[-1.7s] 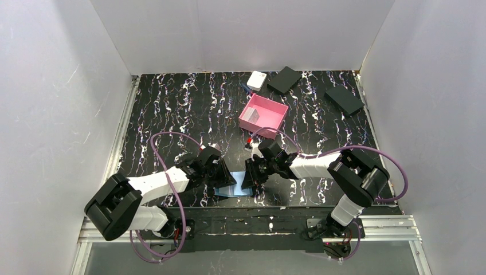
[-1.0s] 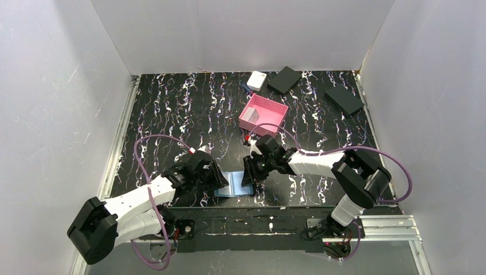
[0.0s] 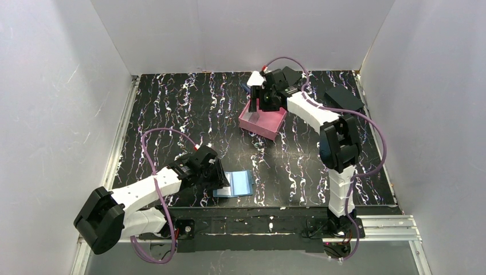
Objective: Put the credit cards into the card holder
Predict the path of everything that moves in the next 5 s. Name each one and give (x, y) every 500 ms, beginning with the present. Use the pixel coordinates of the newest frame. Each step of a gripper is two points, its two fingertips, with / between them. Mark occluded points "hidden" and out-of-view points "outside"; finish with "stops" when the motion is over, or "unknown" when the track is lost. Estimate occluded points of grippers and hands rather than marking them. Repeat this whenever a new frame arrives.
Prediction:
robot's right gripper: (248, 110)/(264, 110) (245, 111)/(260, 116) (246, 110)/(258, 117) (245, 110)/(254, 116) (247, 111)/(251, 113) (246, 111)/(256, 118) stops

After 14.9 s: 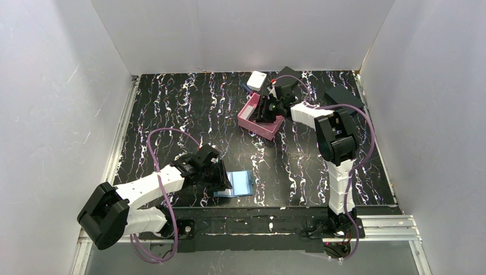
robot's right gripper: (250, 118)/(257, 120) (248, 113)/(260, 121) (249, 113)/(255, 119) (250, 112)/(250, 112) (251, 112)/(251, 113) (248, 108)/(256, 117) (248, 110)/(251, 114) (249, 112)/(250, 112) (251, 113)/(251, 113) stops

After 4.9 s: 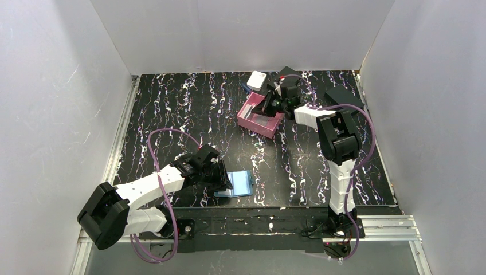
pink open box: (260, 115) (260, 115) (259, 115) (260, 115) (263, 115) (275, 114) stops
grey credit card with black stripe: (248, 112) (248, 112) (247, 112) (249, 113) (253, 113) (264, 113) stops
grey credit card: (260, 119) (260, 119) (260, 119) (260, 120) (262, 120) (274, 118) stops
robot's left gripper: (227, 189)/(232, 188) (227, 189)/(232, 188) (229, 187)/(234, 185) (234, 174)/(239, 173) (231, 171)/(237, 171) stops
robot's right gripper: (253, 110)/(253, 110) (252, 110)/(252, 110) (247, 115)/(249, 115) (251, 120)/(258, 119) (267, 130)/(274, 129) (286, 127)/(294, 124) (264, 107)/(282, 110) (261, 104)/(273, 113) (261, 106)/(270, 115) (262, 109)/(267, 114) (263, 109)/(265, 112)

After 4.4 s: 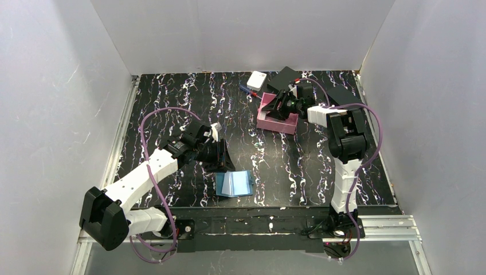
pink open box: (277, 114) (276, 114) (275, 113) (275, 113) (275, 113) (273, 112) (269, 112) (267, 111) stops
grey credit card with black stripe: (266, 112) (265, 112) (264, 112) (264, 112) (263, 112) (260, 111) (259, 111) (258, 109) (256, 106) (254, 110) (246, 128)
grey credit card: (278, 118) (277, 117) (276, 117) (276, 117) (275, 117) (273, 117) (271, 117) (270, 116) (268, 115) (268, 115) hidden
robot's left gripper: (228, 170)/(234, 169) (228, 170)/(234, 169) (228, 170)/(234, 169) (228, 170)/(234, 169) (228, 170)/(234, 169) (228, 171)/(234, 170) (228, 171)/(234, 170) (228, 170)/(234, 169) (228, 171)/(234, 170) (225, 169)/(233, 167) (228, 162)/(238, 156)
robot's right gripper: (262, 108)/(267, 114) (263, 109)/(265, 112) (263, 109)/(264, 110) (261, 109)/(268, 118) (261, 109)/(264, 114) (261, 108)/(263, 112) (263, 110)/(264, 111) (263, 108)/(263, 108) (259, 103)/(260, 103) (262, 101)/(262, 101) (246, 129)/(246, 129)

